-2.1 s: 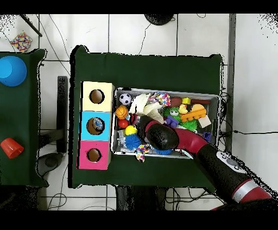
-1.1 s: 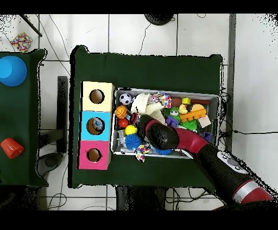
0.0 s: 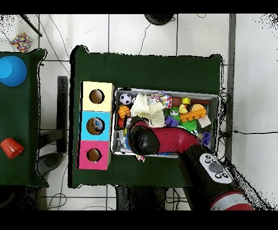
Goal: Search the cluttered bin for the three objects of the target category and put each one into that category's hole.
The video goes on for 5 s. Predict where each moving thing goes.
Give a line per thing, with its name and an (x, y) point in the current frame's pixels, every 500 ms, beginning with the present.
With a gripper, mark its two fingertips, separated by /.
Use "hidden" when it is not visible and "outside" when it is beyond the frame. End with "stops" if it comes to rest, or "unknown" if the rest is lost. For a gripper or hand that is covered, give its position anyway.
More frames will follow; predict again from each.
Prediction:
gripper: (130, 115)/(139, 116) (135, 116)/(144, 117) (138, 117)/(146, 118) (138, 117)/(146, 118) (138, 117)/(146, 118) (139, 117)/(148, 118) (136, 118)/(145, 118) (135, 118)/(143, 118) (137, 118)/(145, 119) (138, 118)/(147, 119) (140, 118)/(149, 119)

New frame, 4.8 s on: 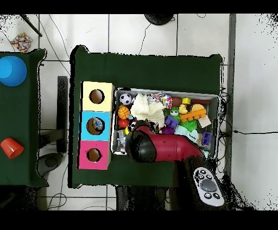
gripper: (140, 118)/(149, 119) (140, 118)/(149, 119) (144, 120)/(152, 121) (152, 128)/(161, 129) (161, 136)/(169, 138) (164, 139)/(172, 141) (168, 135)/(177, 137) (171, 132)/(180, 134) (174, 136)/(182, 138) (176, 139)/(184, 142) (177, 146)/(185, 148)

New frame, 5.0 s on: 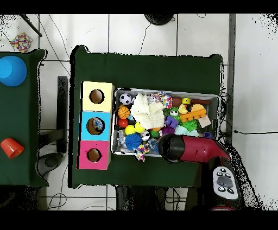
gripper: (177, 146)/(185, 148) (177, 150)/(185, 152) (181, 152)/(189, 153) (186, 149)/(194, 149) (192, 145)/(200, 146) (196, 145)/(205, 146) (198, 142)/(207, 145) (191, 140)/(199, 142) (186, 138)/(194, 141) stops

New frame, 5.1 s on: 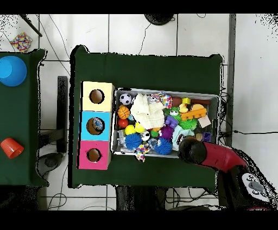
light blue cloth: (185, 139) (184, 138) (182, 138) (177, 139) (169, 140) (160, 138) (160, 135) (157, 136) (155, 136) (154, 136) (156, 135)
gripper: (185, 139)/(192, 141) (185, 140)/(185, 140) (185, 139)/(185, 139) (175, 138)/(175, 138) (162, 135)/(162, 135) (151, 134)/(151, 134) (146, 136)/(146, 136) (142, 139)/(142, 139) (141, 139)/(141, 139) (143, 140)/(143, 140) (151, 141)/(151, 141)

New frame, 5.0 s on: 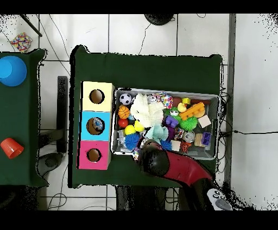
light blue cloth: (156, 135) (159, 135) (160, 134) (160, 134) (164, 134) (170, 134) (172, 134) (171, 133) (170, 133) (169, 132) (169, 131)
gripper: (149, 141)/(149, 141) (156, 140)/(156, 140) (161, 136)/(161, 136) (164, 134)/(164, 134) (171, 135)/(171, 135) (181, 136)/(181, 136) (183, 139)/(183, 139) (178, 136)/(185, 138) (177, 135)/(185, 138) (175, 133)/(183, 136) (171, 129)/(179, 132)

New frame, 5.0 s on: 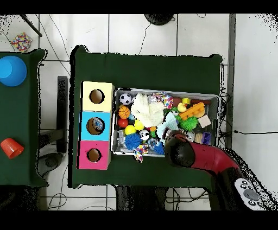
gripper: (170, 129)/(178, 131) (169, 126)/(177, 129) (167, 125)/(175, 127) (167, 124)/(175, 127) (163, 122)/(171, 125) (151, 116)/(159, 119) (149, 114)/(158, 117) (153, 116)/(161, 119) (154, 118)/(163, 121) (162, 119)/(170, 123) (164, 115)/(172, 119)

